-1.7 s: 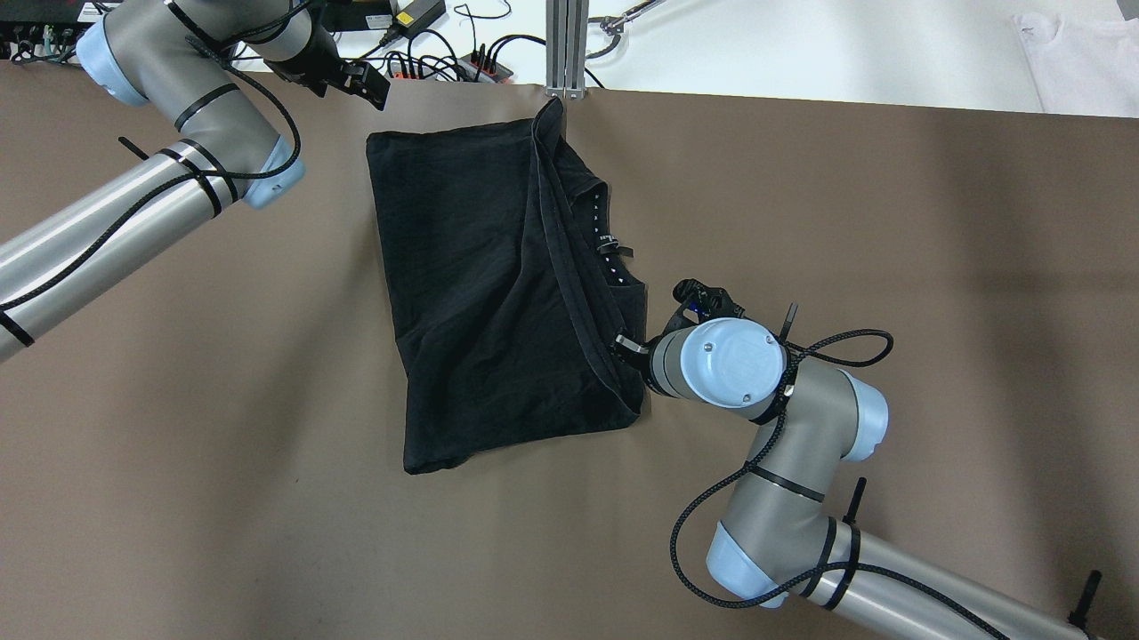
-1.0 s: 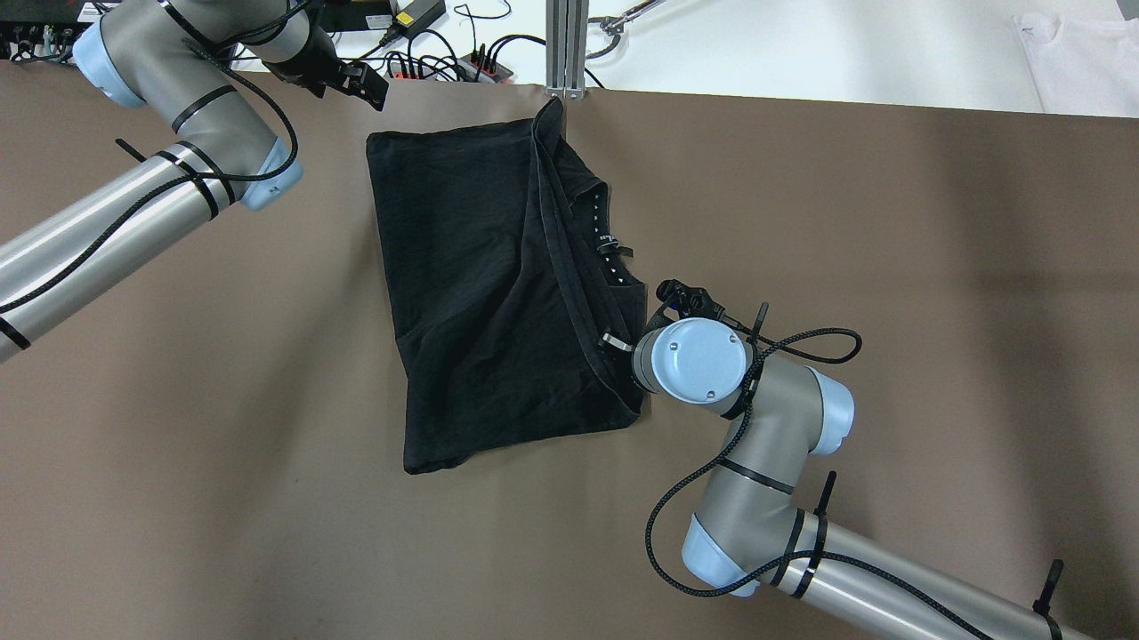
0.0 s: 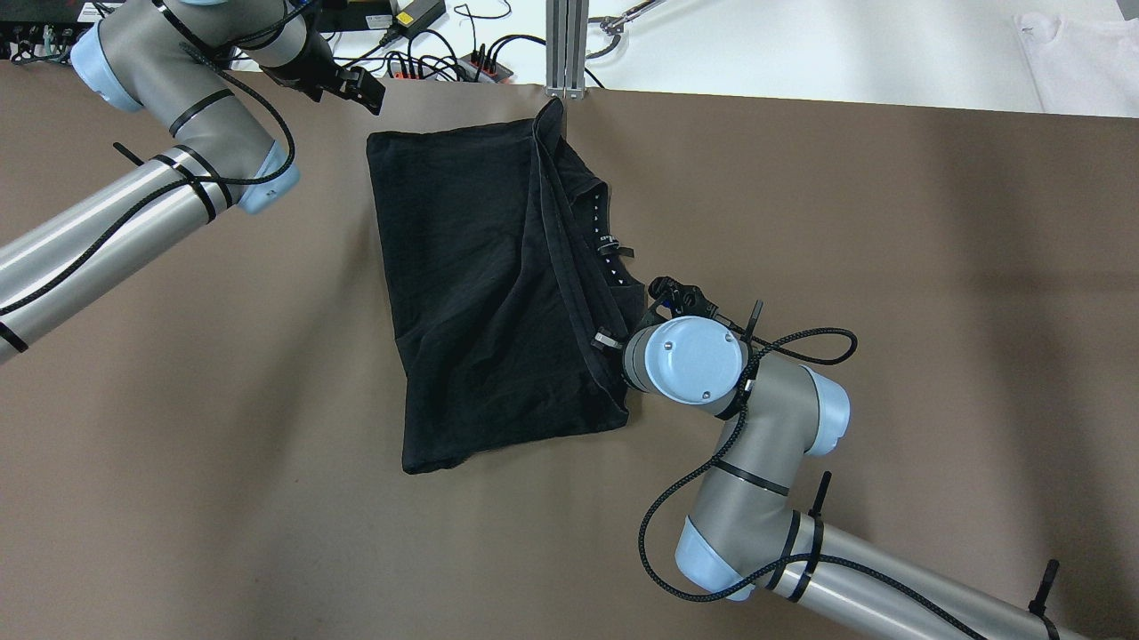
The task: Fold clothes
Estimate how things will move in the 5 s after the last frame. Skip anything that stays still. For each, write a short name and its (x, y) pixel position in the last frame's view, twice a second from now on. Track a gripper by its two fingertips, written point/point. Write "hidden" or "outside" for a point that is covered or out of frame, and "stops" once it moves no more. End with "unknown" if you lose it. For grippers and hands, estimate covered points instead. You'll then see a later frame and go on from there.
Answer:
black shirt: (502, 290) (514, 325) (525, 357) (525, 359) (525, 359) (525, 359) (525, 359) (525, 359) (525, 359) (533, 367) (543, 376)
robot's left gripper: (324, 98)/(378, 110) (329, 108)/(383, 120) (331, 115)/(384, 127) (331, 115)/(385, 127) stops
robot's right gripper: (624, 361)/(626, 362) (617, 415)/(619, 416) (632, 459)/(634, 460) (606, 448)/(653, 464) (580, 490)/(641, 495) (597, 507)/(628, 502) (604, 503)/(628, 498) (607, 498)/(613, 496) (617, 494)/(618, 494) (687, 528)/(687, 528) (663, 561)/(681, 561)

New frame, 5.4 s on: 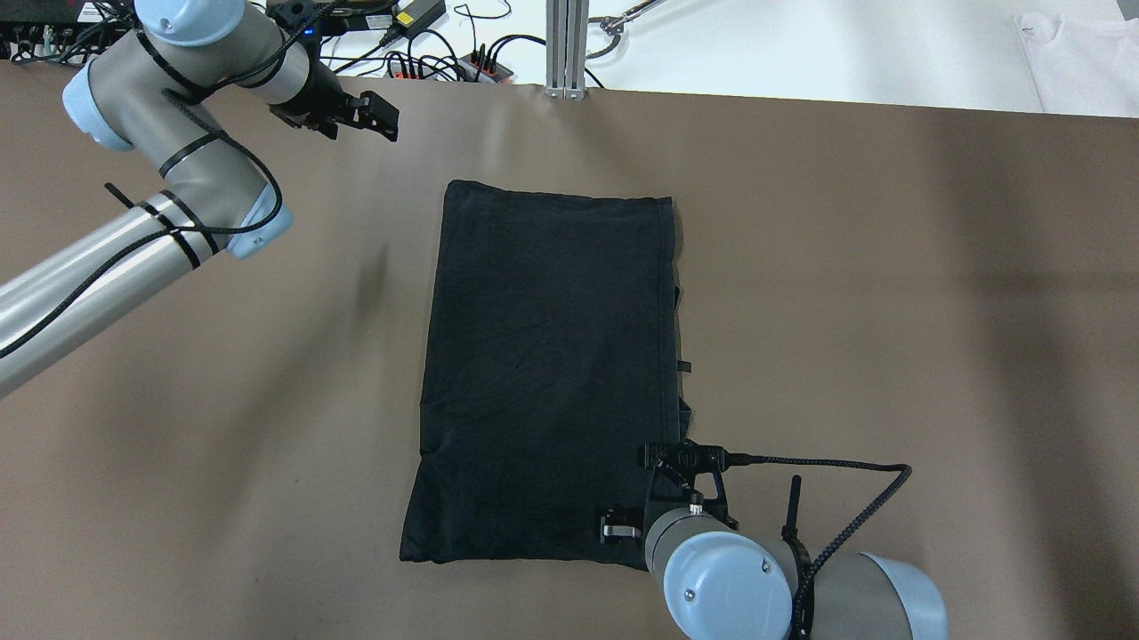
robot's left gripper: (340, 136)/(395, 138) (317, 268)/(371, 251) (300, 402)/(351, 376) (340, 481)/(385, 448) (384, 522)/(428, 488) (399, 560)/(443, 527) (417, 543)/(439, 526) (415, 541)/(436, 525) (429, 533)/(430, 532) stops
robot's right gripper: (624, 515)/(685, 518) (594, 453)/(661, 473) (589, 427)/(653, 455) (586, 418)/(650, 448) (587, 417)/(651, 447) (588, 418)/(651, 448) (587, 419)/(650, 449) (589, 421)/(652, 451) (605, 436)/(660, 472) (626, 467)/(678, 506) (625, 508)/(675, 547)

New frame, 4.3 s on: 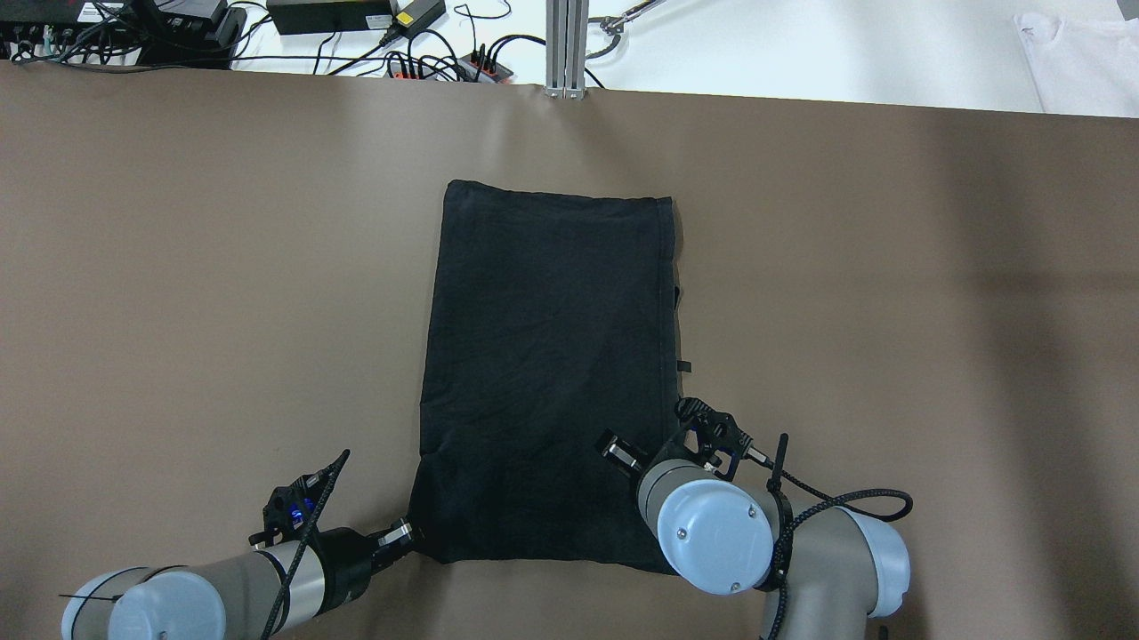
black shirt: (550, 382) (551, 382) (551, 381) (552, 380) (552, 378) (551, 380) (554, 396) (563, 385) (565, 347) (562, 335) (561, 329)
robot's left gripper: (431, 534)/(432, 533) (432, 532)/(434, 531) (432, 530)/(433, 529) (432, 529)/(433, 528) (434, 529)/(436, 528) (442, 524)/(443, 523) (435, 541)/(437, 540) (438, 394)/(440, 392) (455, 250)/(457, 249) (475, 215)/(479, 213) (452, 181)/(489, 168)
robot's right gripper: (619, 448)/(671, 487) (626, 495)/(677, 534) (618, 516)/(664, 555) (612, 506)/(645, 538) (616, 492)/(632, 513) (616, 493)/(619, 498) (617, 530)/(621, 534) (619, 442)/(623, 447) (647, 336)/(651, 341) (633, 279)/(639, 285) (592, 211)/(636, 254)

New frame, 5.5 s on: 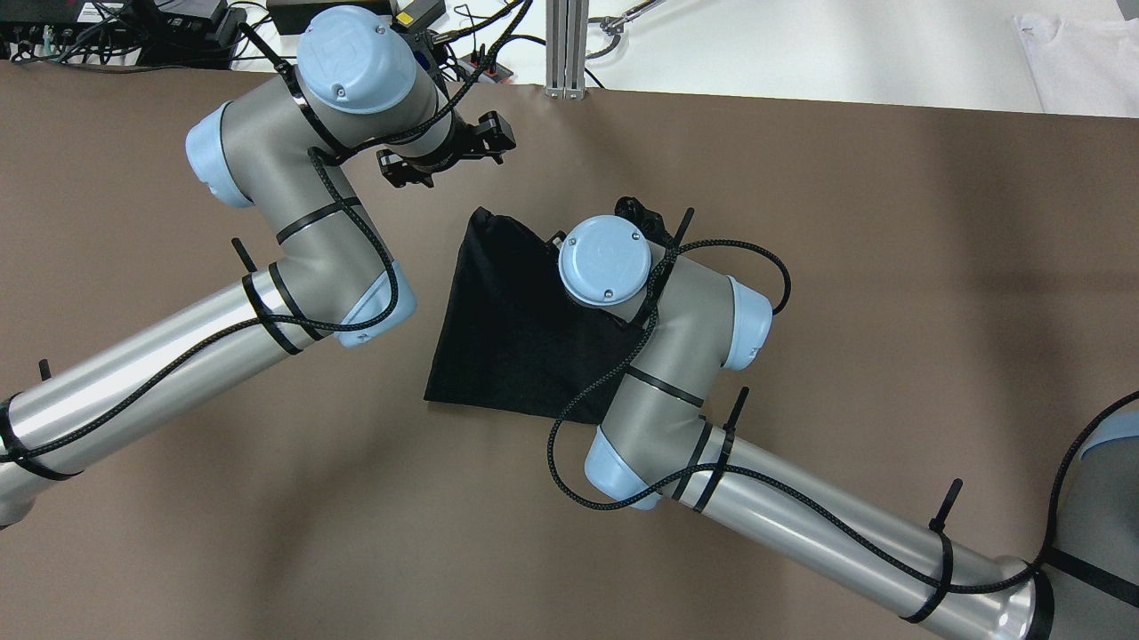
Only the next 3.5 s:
black shirt: (561, 329) (561, 329) (564, 323) (591, 317) stops
robot's left gripper: (435, 180)/(498, 158) (432, 179)/(495, 158) (430, 180)/(493, 159) (430, 181)/(493, 159) (393, 161)/(458, 145) (187, 144)/(255, 150) outside outside
robot's right gripper: (569, 266)/(610, 309) (615, 262)/(647, 299) (651, 252)/(653, 254) (695, 209)/(706, 222) (656, 184)/(708, 211) (796, 219)/(858, 214) (1077, 226)/outside outside

